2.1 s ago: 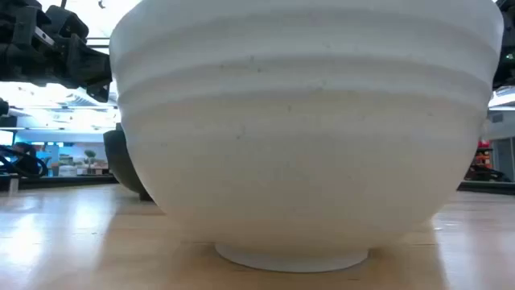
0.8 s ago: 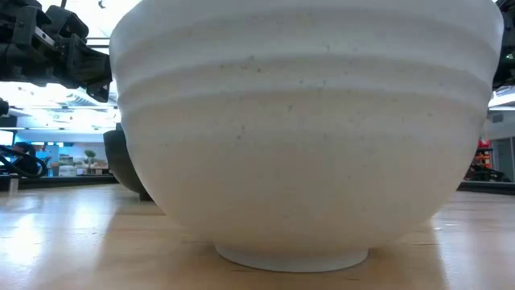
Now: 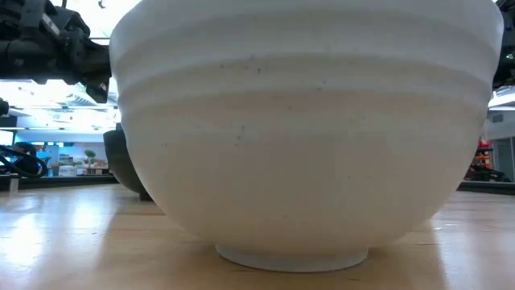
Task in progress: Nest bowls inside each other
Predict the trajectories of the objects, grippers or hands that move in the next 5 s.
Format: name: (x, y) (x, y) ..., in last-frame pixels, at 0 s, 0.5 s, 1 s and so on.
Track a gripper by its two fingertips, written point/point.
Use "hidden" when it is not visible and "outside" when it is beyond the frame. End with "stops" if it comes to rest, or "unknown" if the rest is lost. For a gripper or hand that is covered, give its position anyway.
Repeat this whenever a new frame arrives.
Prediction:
left gripper: (169, 90)/(159, 63) (177, 93)/(173, 44) (177, 44)/(165, 4) (173, 48)/(169, 6) (161, 81)/(176, 44) (147, 114)/(180, 87) (142, 136)/(177, 117) (145, 149)/(179, 133) stops
right gripper: (418, 93)/(426, 72) (410, 93)/(418, 64) (386, 77)/(390, 36) (374, 60)/(378, 20) (375, 72)/(363, 41) (383, 93)/(354, 74) (387, 117)/(355, 101) (391, 135)/(359, 123) (394, 145)/(362, 133) (391, 145)/(360, 135) (381, 145)/(356, 137)

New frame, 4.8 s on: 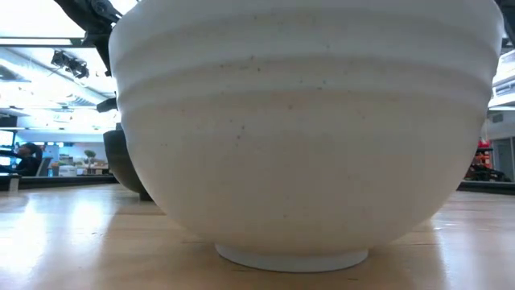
left gripper: (146, 149)/(179, 133) (146, 149)/(179, 133) (146, 149)/(179, 133) (145, 149)/(177, 133) (145, 149)/(177, 133) (150, 149)/(182, 133) (166, 146)/(198, 130) (195, 135)/(227, 122) (215, 129)/(247, 118) (224, 129)/(256, 119) (233, 129)/(266, 121)
right gripper: (386, 145)/(358, 137) (374, 145)/(354, 137) (366, 145)/(354, 141) (370, 145)/(361, 143) (370, 145)/(362, 143) (370, 145)/(362, 143) (365, 142)/(357, 141) stops

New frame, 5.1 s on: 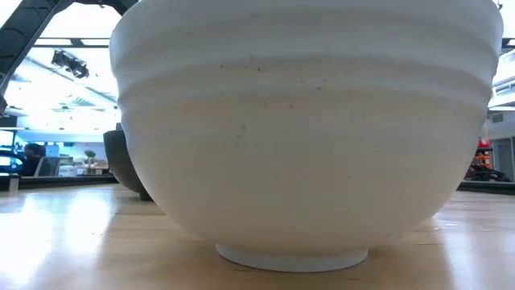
dark gray bowl: (163, 163) (163, 163) (163, 163) (163, 163) (163, 163) (163, 163) (171, 160) (183, 158) hidden hidden hidden
left gripper: (233, 129)/(266, 121) (221, 129)/(253, 121) (201, 133)/(233, 129) (193, 145)/(225, 141) (197, 149)/(221, 145) (205, 149)/(213, 147) (213, 147)/(221, 145) (225, 144)/(233, 143) (240, 141)/(248, 139) (255, 137)/(263, 135) (270, 133)/(278, 131)

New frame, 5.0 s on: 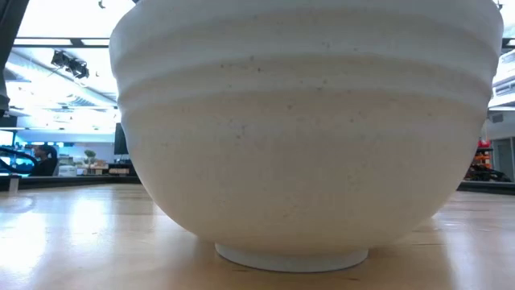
left gripper: (270, 133)/(278, 131) (274, 133)/(282, 131) (274, 135)/(282, 134) (274, 137)/(282, 135) (275, 137)/(283, 135) (283, 135)/(291, 134) (292, 135)/(300, 134) (294, 137)/(302, 135) (297, 137)/(305, 135) (304, 137)/(312, 135) (312, 139)/(320, 137)

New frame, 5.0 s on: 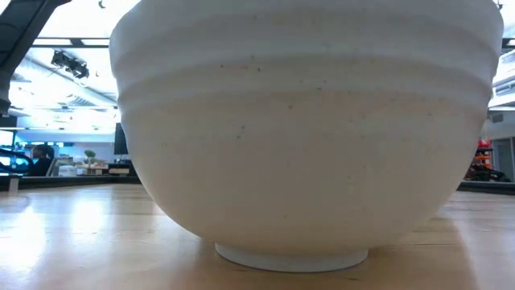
left gripper: (312, 139)/(320, 137) (318, 141)/(326, 139) (318, 141)/(326, 139) (318, 141)/(326, 139) (318, 141)/(326, 139) (318, 141)/(326, 139) (304, 141)/(313, 139) stops
right gripper: (370, 141)/(362, 139) (370, 141)/(362, 139) (370, 141)/(362, 139) (370, 141)/(362, 139) (374, 141)/(365, 139) (382, 141)/(374, 139) (365, 131)/(357, 129) (359, 126)/(351, 125) (365, 130)/(357, 128) (372, 138)/(364, 136) (374, 143)/(366, 141)

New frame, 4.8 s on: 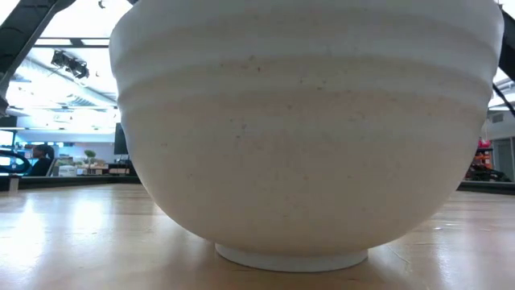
left gripper: (302, 141)/(310, 139) (302, 141)/(310, 139) (302, 141)/(310, 139) (302, 141)/(310, 139) (302, 141)/(310, 139) (300, 141)/(311, 139) (289, 137)/(314, 135) (268, 118)/(295, 113) (246, 100)/(277, 90) (228, 83)/(260, 71) (219, 74)/(251, 62)
right gripper: (374, 141)/(366, 139) (374, 145)/(366, 143) (373, 142)/(365, 141) (371, 139)/(363, 138) (372, 138)/(361, 136) (379, 140)/(357, 135) (383, 133)/(354, 125) (384, 116)/(354, 106) (385, 99)/(354, 88) (387, 83)/(355, 71) (390, 74)/(358, 62)

